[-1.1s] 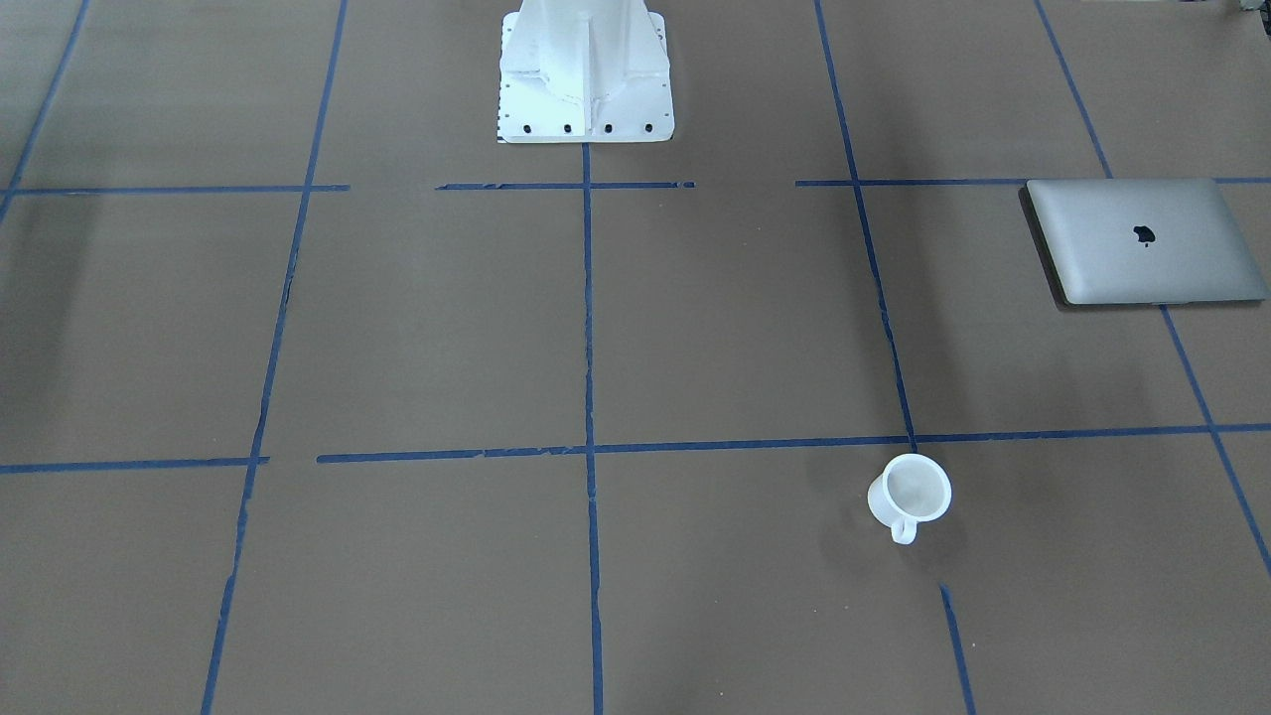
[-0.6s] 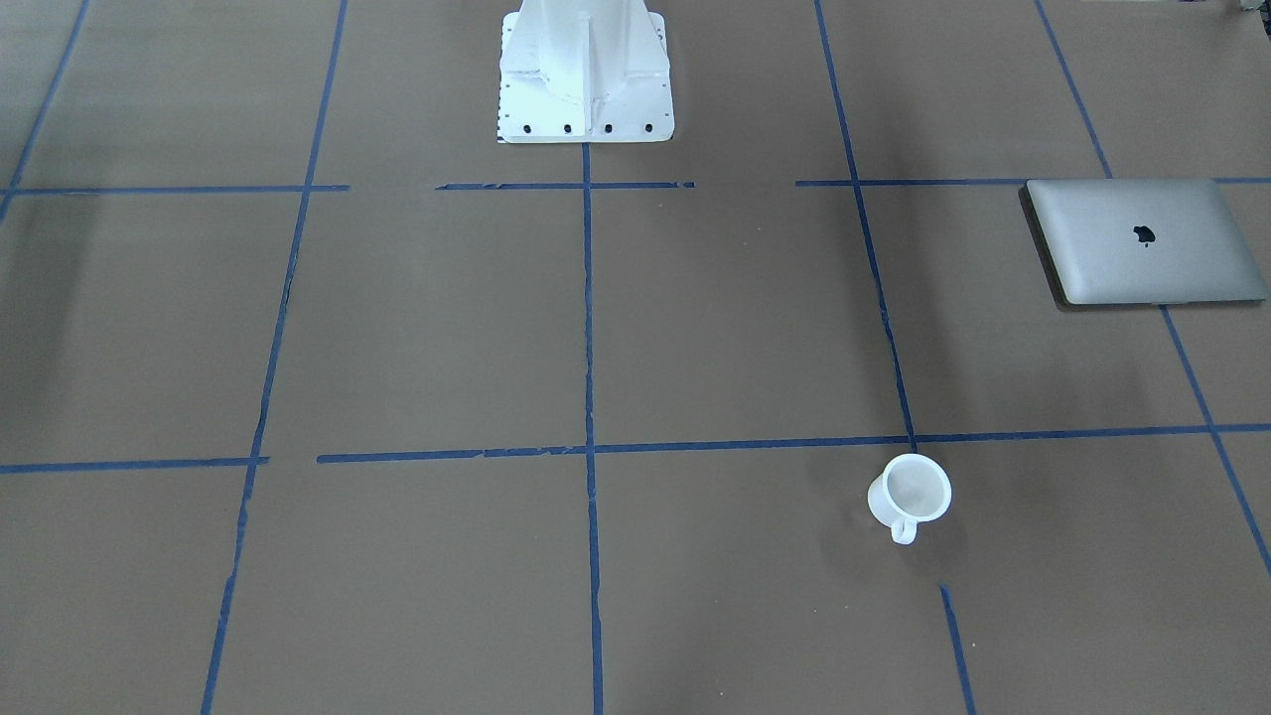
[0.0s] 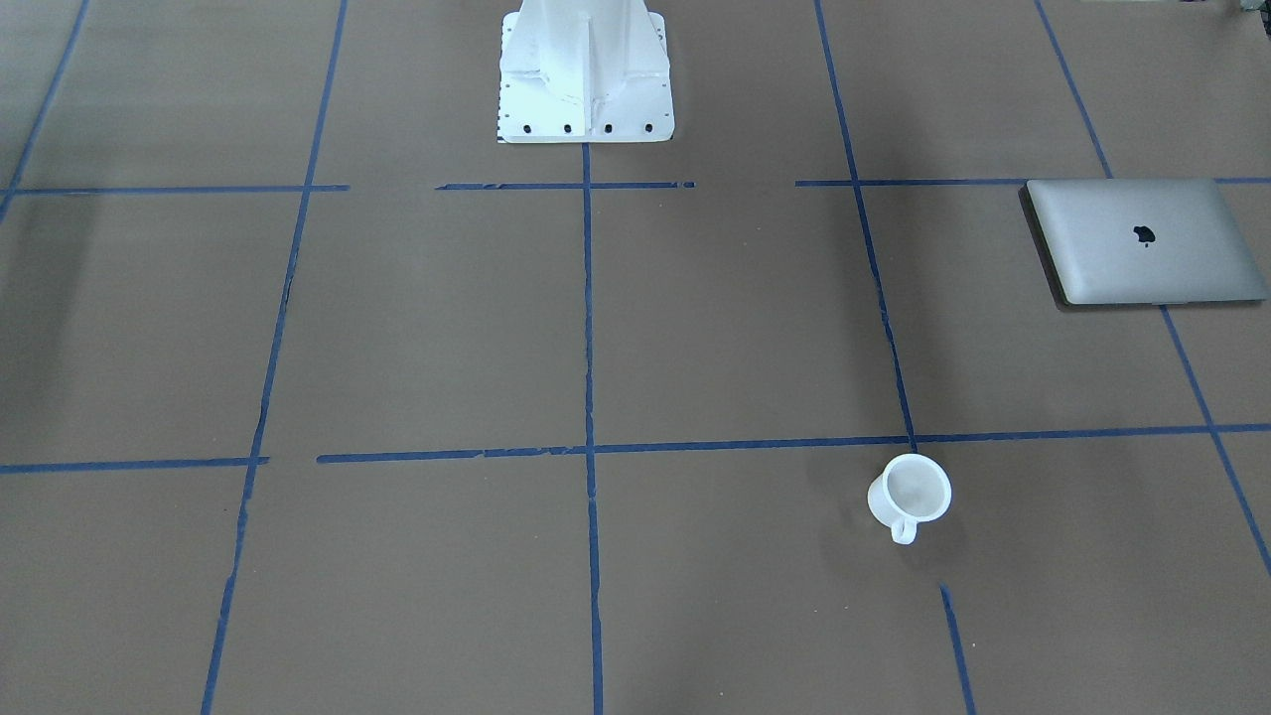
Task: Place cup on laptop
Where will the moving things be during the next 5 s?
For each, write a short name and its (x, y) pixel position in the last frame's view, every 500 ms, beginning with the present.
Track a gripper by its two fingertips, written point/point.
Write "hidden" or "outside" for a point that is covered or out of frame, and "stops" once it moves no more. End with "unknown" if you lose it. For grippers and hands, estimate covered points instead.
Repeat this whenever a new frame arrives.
white cup with handle: (910, 493) (910, 493) (910, 493) (910, 493) (910, 493) (908, 490) (914, 475) (995, 422) (1076, 370) (1124, 318) (1154, 266)
black robot gripper: outside outside (1079, 397)/(1122, 388) (1004, 443)/(1049, 439) (929, 490)/(977, 489) (875, 523)/(917, 525) (893, 511)/(909, 513) (980, 460)/(995, 462) (1067, 409)/(1082, 411) (1118, 357)/(1131, 359) (1148, 303)/(1160, 305)

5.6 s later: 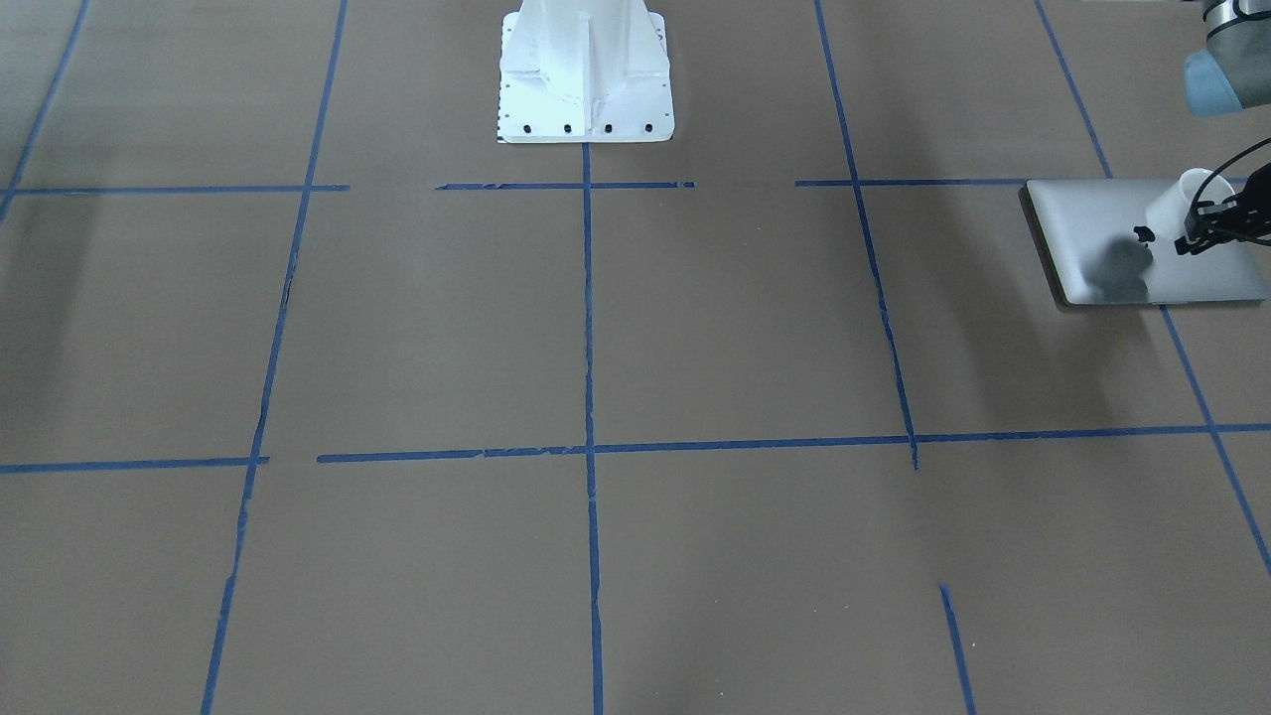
white cup with handle: (1188, 207) (1181, 218) (1175, 230) stops

